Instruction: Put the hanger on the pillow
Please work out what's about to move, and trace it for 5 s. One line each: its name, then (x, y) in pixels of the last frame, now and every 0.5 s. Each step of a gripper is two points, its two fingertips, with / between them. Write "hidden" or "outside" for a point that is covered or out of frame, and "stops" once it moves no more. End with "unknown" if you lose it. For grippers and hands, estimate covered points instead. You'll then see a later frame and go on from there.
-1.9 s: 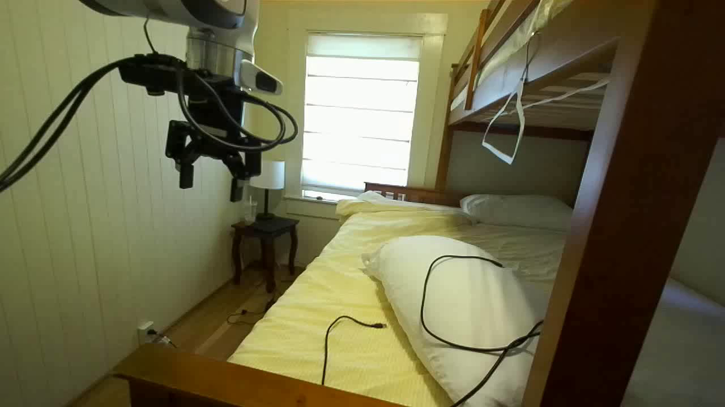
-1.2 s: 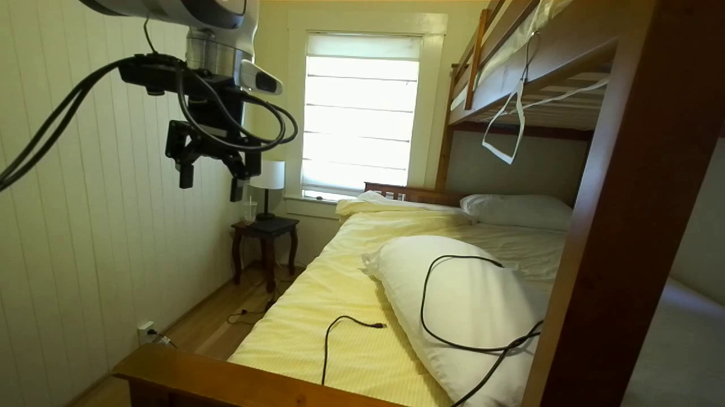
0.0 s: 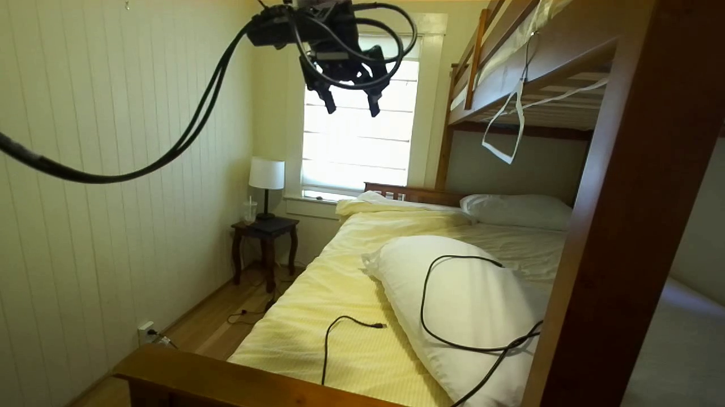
gripper: (377, 114)/(337, 112) (451, 91)/(405, 94) (455, 92)/(410, 95) (497, 98)/(445, 102) (542, 105)/(483, 108) (536, 129)/(495, 130) (531, 135)/(503, 136) (532, 127)/(514, 127) (528, 128)/(521, 129) (522, 121)/(519, 121) (507, 107)/(504, 108)

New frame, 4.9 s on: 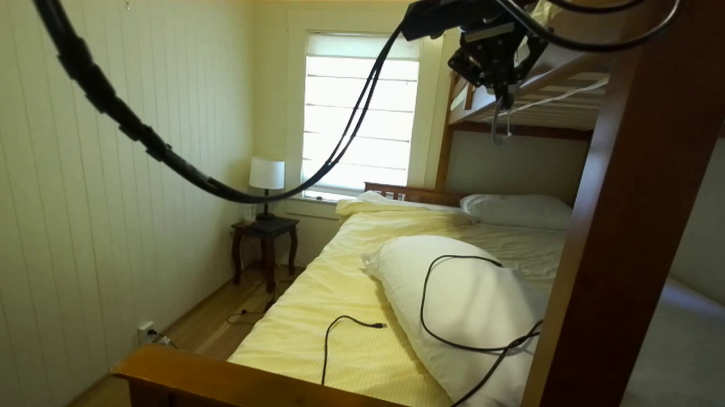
white clothes hanger: (505, 99) (480, 137) (472, 168) (485, 188) (482, 196) (467, 203) (456, 213) (459, 224) (466, 242) (474, 258) (479, 263)
gripper: (510, 105)/(506, 106) (486, 137)/(483, 138) (471, 174)/(469, 175) (490, 191)/(487, 191) (484, 196)/(482, 197) (466, 206)/(464, 207) (451, 218)/(449, 219) (460, 224)/(458, 225) (463, 250)/(461, 251) (480, 260)/(478, 261) (484, 267)/(482, 268)

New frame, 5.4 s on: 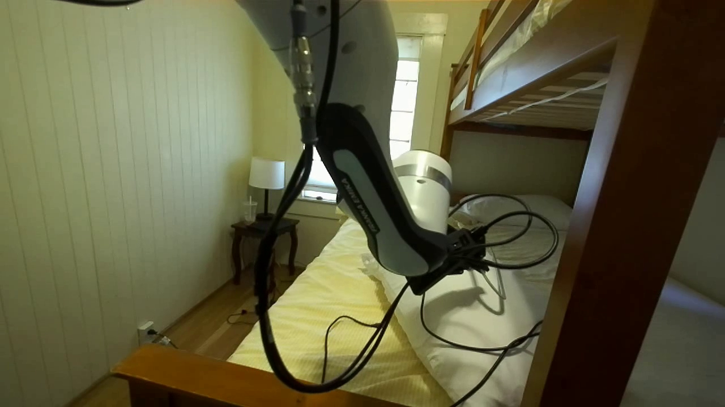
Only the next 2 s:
gripper: (482, 267)/(481, 269) (479, 256)/(465, 266) (450, 268)/(415, 277) (388, 293)/(352, 289) (323, 285)/(290, 271)

